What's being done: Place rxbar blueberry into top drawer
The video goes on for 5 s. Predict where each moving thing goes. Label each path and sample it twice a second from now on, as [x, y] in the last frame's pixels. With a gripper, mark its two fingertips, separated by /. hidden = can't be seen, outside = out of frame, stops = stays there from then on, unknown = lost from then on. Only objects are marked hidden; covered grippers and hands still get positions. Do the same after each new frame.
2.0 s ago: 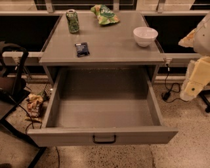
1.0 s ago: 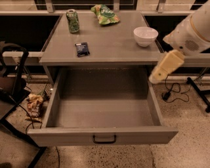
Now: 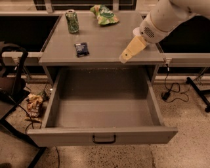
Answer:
dark blue rxbar blueberry bar: [82, 50] [82, 50] [82, 50] [82, 50] [82, 50] [82, 50] [82, 50] [82, 50] [82, 50] [86, 47] [86, 47]
robot gripper: [121, 61]/[140, 31] [104, 55]/[126, 32] [91, 53]/[117, 33] [81, 52]/[111, 35] [72, 51]/[104, 36] [69, 51]/[101, 40] [70, 52]/[102, 44] [71, 54]/[103, 45] [75, 53]/[99, 46] [81, 51]/[93, 47] [81, 51]/[93, 47]

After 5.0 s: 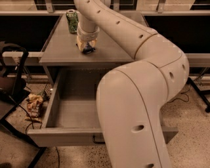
dark blue rxbar blueberry bar: [86, 47] [91, 46] [108, 41] [123, 49] [133, 65] [133, 84] [129, 95] [127, 98] [120, 107] [121, 107] [120, 110]
robot gripper: [81, 51]/[93, 47] [87, 49]/[98, 45] [104, 44]/[115, 40] [120, 51]/[128, 48] [130, 69]/[136, 63] [130, 87]/[135, 81] [126, 99]/[131, 93] [125, 102]/[130, 96] [119, 110]/[124, 104] [119, 110]/[124, 104] [117, 111]/[125, 103]

